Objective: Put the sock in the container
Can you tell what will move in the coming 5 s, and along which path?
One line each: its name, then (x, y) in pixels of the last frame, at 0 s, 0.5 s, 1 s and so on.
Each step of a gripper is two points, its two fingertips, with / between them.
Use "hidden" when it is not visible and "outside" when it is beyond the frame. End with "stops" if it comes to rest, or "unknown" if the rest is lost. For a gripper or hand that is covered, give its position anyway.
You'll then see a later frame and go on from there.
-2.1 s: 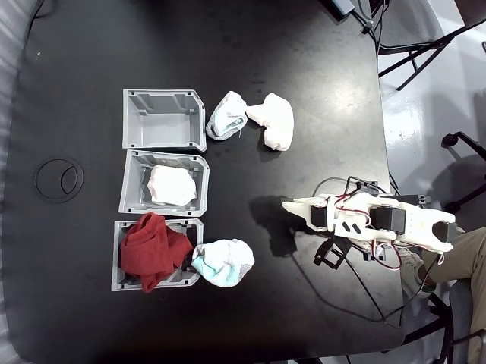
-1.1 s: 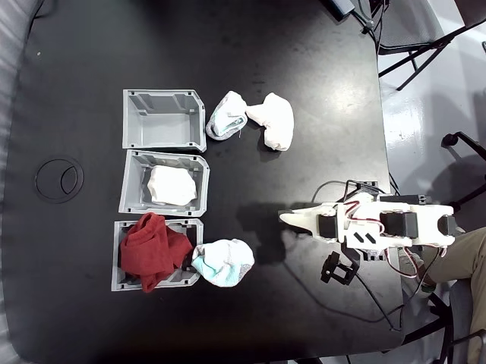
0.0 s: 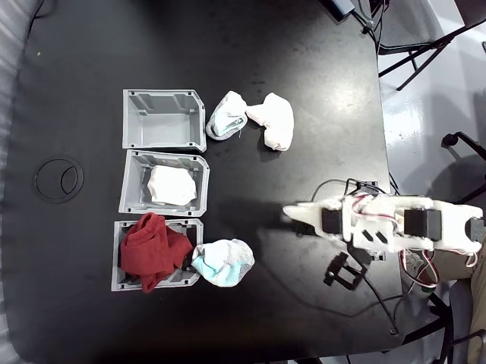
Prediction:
white sock: (274, 120) (274, 120) (274, 120) (274, 120) (274, 120) (274, 120) (274, 119) (274, 118) (273, 118) (220, 135) (166, 152)
gripper: (275, 214)/(275, 214) (268, 154)/(268, 154) (297, 116)/(297, 116) (283, 106)/(283, 105) (273, 104)/(276, 90) (282, 120)/(286, 92) (271, 122)/(274, 95) (271, 124)/(272, 120) (267, 120)/(267, 118) (229, 141)/(229, 138) (165, 178)/(164, 176)

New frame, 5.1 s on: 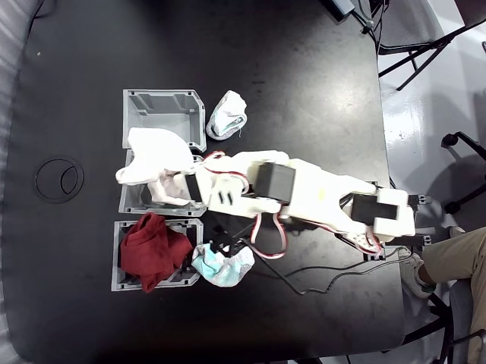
white sock: (156, 155) (157, 168) (159, 175) (161, 176) stops
gripper: (158, 177)/(157, 174) (156, 182)/(155, 180) (158, 187)/(154, 180) (176, 189)/(159, 163) (185, 186)/(173, 161) (238, 198)/(238, 198) (333, 212)/(333, 211) (319, 214)/(319, 214) (290, 213)/(290, 213) (279, 211)/(279, 211) (271, 212)/(271, 212)

